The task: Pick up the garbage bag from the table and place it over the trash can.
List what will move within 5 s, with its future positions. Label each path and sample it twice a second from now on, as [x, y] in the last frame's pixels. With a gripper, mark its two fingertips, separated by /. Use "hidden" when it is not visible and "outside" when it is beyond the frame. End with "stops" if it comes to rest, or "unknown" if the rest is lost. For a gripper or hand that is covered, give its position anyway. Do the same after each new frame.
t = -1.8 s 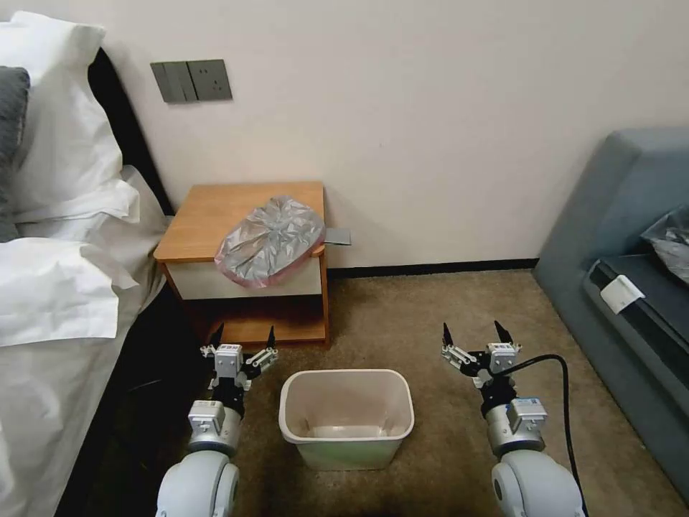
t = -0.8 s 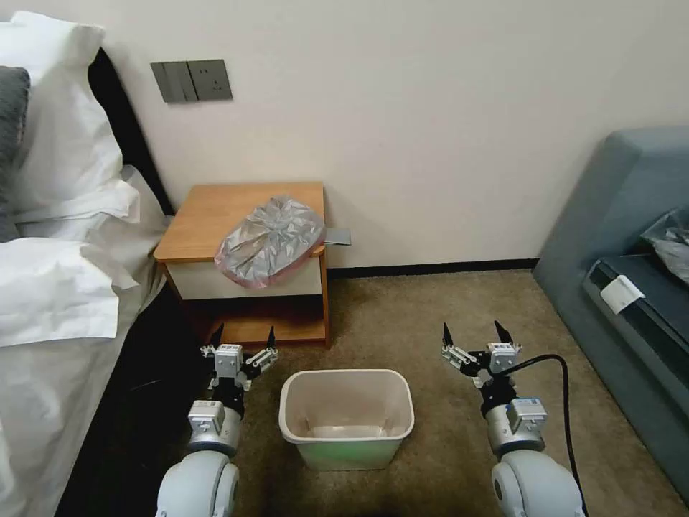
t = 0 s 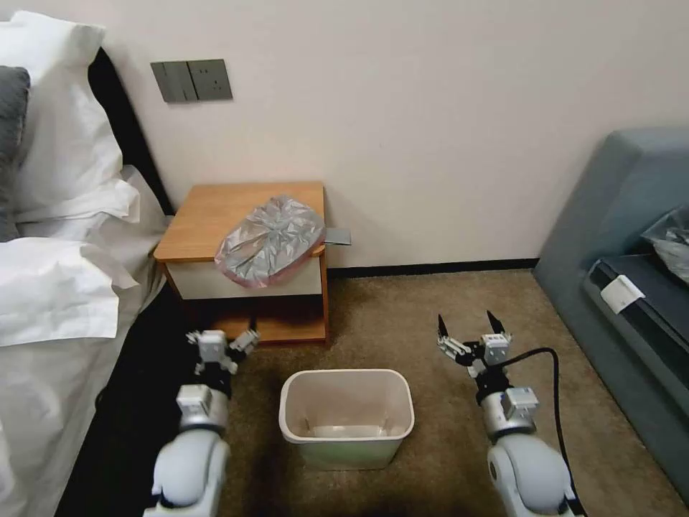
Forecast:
gray plastic garbage bag: [273, 242] [273, 242] [273, 242] [273, 242] [273, 242] [273, 242] [273, 242] [273, 242] [273, 242] [273, 252] [272, 268]
robot's left gripper: [204, 309]/[249, 307] [184, 287]/[227, 278] [191, 288]/[231, 278] [238, 341]/[282, 335] [198, 346]/[246, 339] [197, 346]/[246, 338] [199, 348]/[248, 341] [199, 350]/[249, 343] [200, 350]/[249, 343] [202, 352]/[250, 344] [166, 344]/[218, 332]
robot's right gripper: [486, 312]/[439, 316] [474, 268]/[431, 278] [451, 241]/[406, 259] [410, 232]/[370, 258] [354, 223]/[328, 259] [368, 230]/[354, 269] [360, 225]/[357, 263] [346, 225]/[343, 259] [338, 231]/[337, 245] [335, 237]/[335, 237] [337, 244]/[337, 244]

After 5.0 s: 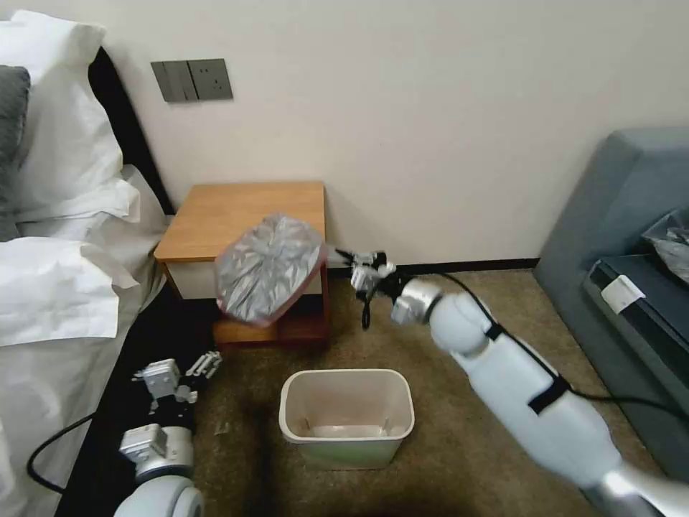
gray plastic garbage bag: [272, 268] [285, 335] [297, 402] [291, 420] [289, 422] [291, 421] [295, 420] [300, 421] stops
robot's left gripper: [166, 344]/[218, 332] [142, 338]/[196, 323] [152, 340]/[204, 325] [158, 342]/[210, 328] [163, 335]/[214, 322] [204, 351]/[249, 343] [238, 381]/[282, 379] [250, 393]/[293, 389] [261, 394]/[301, 388] [257, 393]/[294, 383] [266, 405]/[300, 395]
robot's right gripper: [337, 244]/[337, 244] [335, 330]/[335, 330] [351, 360]/[351, 360] [348, 379]/[348, 381] [369, 369]/[364, 397] [414, 306]/[394, 358] [423, 299]/[396, 347] stops

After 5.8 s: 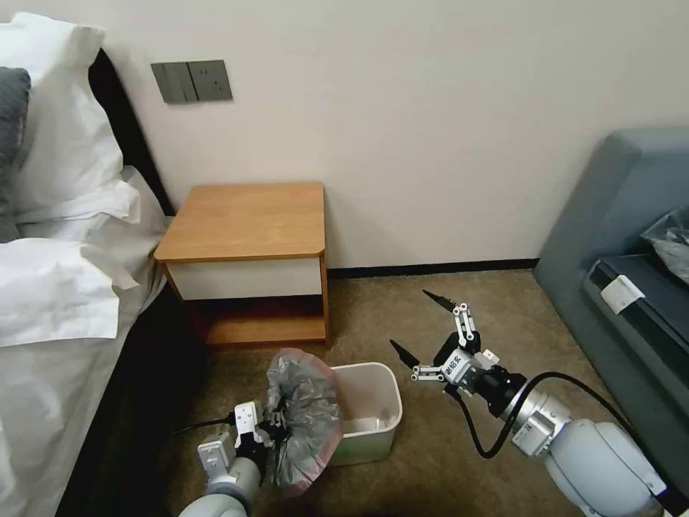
gray plastic garbage bag: [303, 420] [290, 399] [278, 377] [275, 372] [275, 372] [275, 371] [274, 370] [272, 371] [276, 359] [285, 348] [291, 347]
pale green trash can: [338, 415] [329, 390] [319, 365] [317, 358] [317, 357] [315, 355] [313, 353] stops
robot's left gripper: [278, 403]/[285, 401] [266, 385]/[269, 384] [247, 348]/[251, 347] [246, 344]/[249, 344] [244, 342]/[248, 342] [243, 343]/[246, 343] [242, 343]/[245, 342] [236, 343]/[240, 342] [248, 349]/[251, 348] [240, 341]/[244, 341] [239, 341]/[243, 340]
robot's right gripper: [425, 294]/[393, 343] [424, 289]/[385, 336] [348, 315]/[304, 358] [326, 323]/[294, 371] [316, 329]/[278, 355] [306, 323]/[274, 343] [297, 328]/[286, 335] [293, 333]/[293, 333] [301, 276]/[301, 276] [333, 264]/[333, 264] [360, 272]/[357, 274]

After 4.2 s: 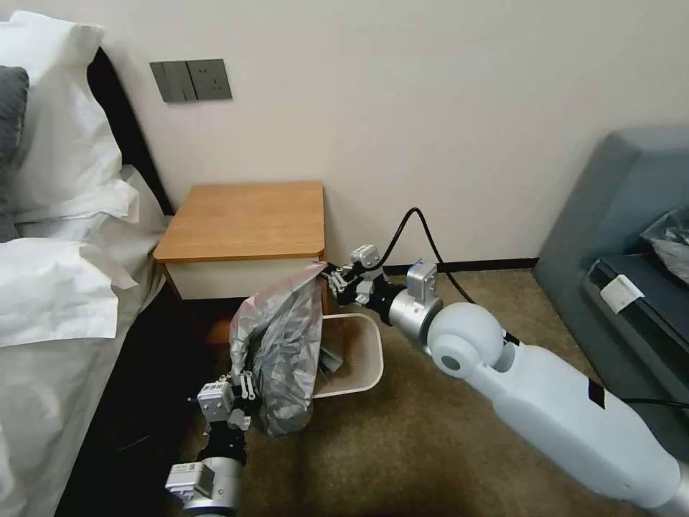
gray plastic garbage bag: [279, 350] [290, 347] [292, 347] [285, 341] [283, 329] [281, 325] [282, 327] [281, 329] [281, 328] [285, 319] [289, 313]
pale green trash can: [314, 359] [311, 358] [307, 353] [299, 340] [295, 331] [294, 327] [295, 328] [295, 329] [293, 328] [290, 318] [287, 310]
robot's left gripper: [244, 345]/[247, 345] [240, 341]/[244, 341] [233, 338]/[237, 337] [230, 335]/[234, 334] [223, 322]/[227, 321] [225, 324]/[229, 323] [225, 327]/[229, 326] [224, 327]/[228, 325] [219, 325]/[223, 324] [213, 314]/[217, 313] [209, 312]/[213, 310]
robot's right gripper: [313, 265]/[313, 265] [344, 267]/[343, 267] [376, 275]/[366, 285] [389, 277]/[360, 305] [348, 329]/[304, 338] [331, 324]/[291, 333] [319, 322]/[298, 327] [309, 324]/[309, 324] [319, 328]/[319, 329] [342, 333]/[342, 333] [364, 331]/[363, 331]

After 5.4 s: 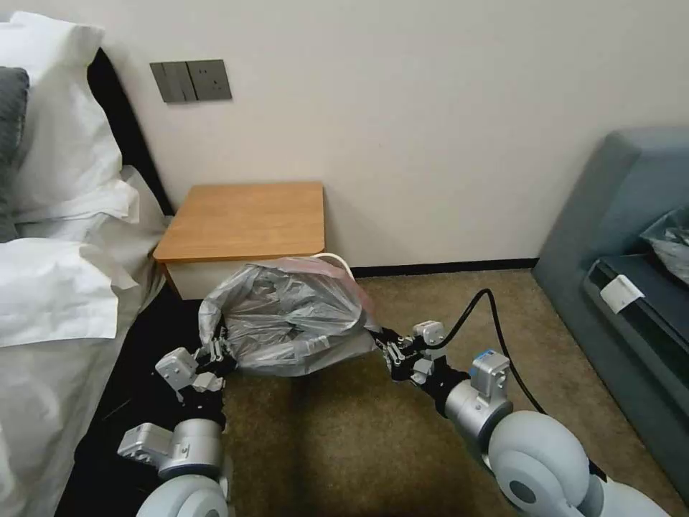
gray plastic garbage bag: [289, 317] [287, 323] [291, 327] [294, 327] [299, 328] [305, 328] [311, 329] [324, 331] [328, 330] [316, 325] [307, 328]
pale green trash can: [286, 309] [287, 317] [291, 320] [294, 323] [300, 325] [308, 328] [317, 330] [328, 331] [331, 330] [319, 325] [309, 330]
robot's left gripper: [217, 316]/[220, 315] [217, 322]/[220, 320] [222, 324]/[225, 322] [222, 325]/[226, 323] [224, 328]/[227, 326] [232, 326]/[235, 324] [245, 326]/[248, 324] [262, 324]/[266, 323] [258, 319]/[262, 317] [242, 322]/[245, 321] [241, 329]/[244, 327]
robot's right gripper: [375, 330]/[372, 331] [390, 313]/[360, 332] [389, 294]/[351, 319] [374, 299]/[358, 309] [365, 303]/[365, 303] [379, 285]/[379, 285] [382, 291]/[382, 291] [382, 296]/[382, 296] [393, 292]/[393, 292] [400, 279]/[391, 287] [418, 258]/[384, 282]

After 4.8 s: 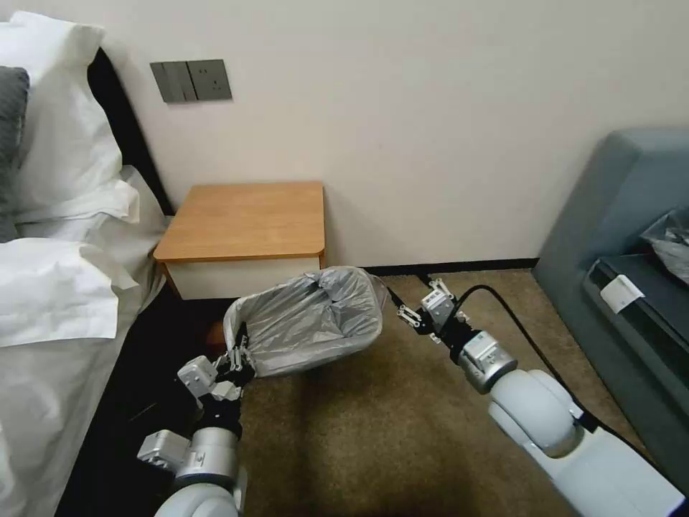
gray plastic garbage bag: [307, 322] [307, 337] [306, 339] [306, 340] [307, 333] [305, 337] [314, 351] [339, 379] [340, 394] stops
pale green trash can: [309, 324] [310, 339] [309, 341] [308, 344] [309, 339] [308, 343] [318, 359] [340, 391] [341, 406] stops
robot's left gripper: [240, 325]/[243, 324] [244, 330]/[247, 329] [243, 327]/[246, 327] [245, 329]/[248, 328] [248, 324]/[252, 323] [247, 328]/[251, 328] [252, 349]/[255, 348] [282, 375]/[285, 374] [285, 389]/[288, 388] [276, 393]/[297, 388] [257, 390]/[298, 380]
robot's right gripper: [413, 272]/[390, 291] [375, 259]/[340, 289] [309, 324]/[305, 334] [304, 329]/[304, 329] [295, 341]/[295, 341] [289, 340]/[289, 341] [328, 325]/[328, 326] [405, 268]/[379, 279] [420, 268]/[375, 284] [423, 270]/[377, 288] [420, 273]/[374, 291]

